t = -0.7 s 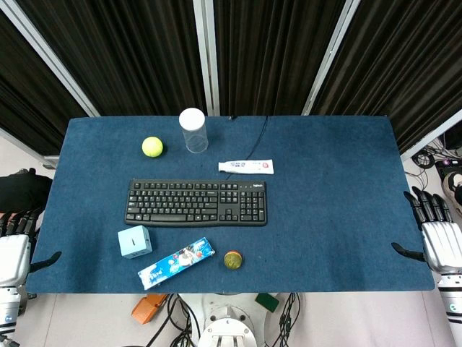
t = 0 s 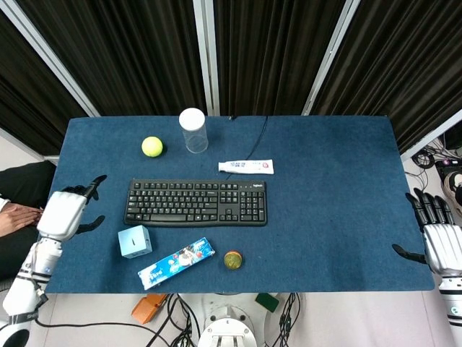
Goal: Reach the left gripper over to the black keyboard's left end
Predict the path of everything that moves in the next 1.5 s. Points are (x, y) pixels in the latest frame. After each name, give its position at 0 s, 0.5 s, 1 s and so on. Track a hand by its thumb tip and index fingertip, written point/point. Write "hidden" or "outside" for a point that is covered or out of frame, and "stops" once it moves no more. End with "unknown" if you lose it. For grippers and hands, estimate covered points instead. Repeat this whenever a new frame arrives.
left white robot hand: (104, 216)/(106, 176) (135, 200)/(146, 177) (148, 199)/(162, 181) (152, 201)/(164, 185)
human hand: (19, 207)/(39, 213) (11, 213)/(29, 217) (16, 214)/(32, 217) (20, 214)/(37, 218)

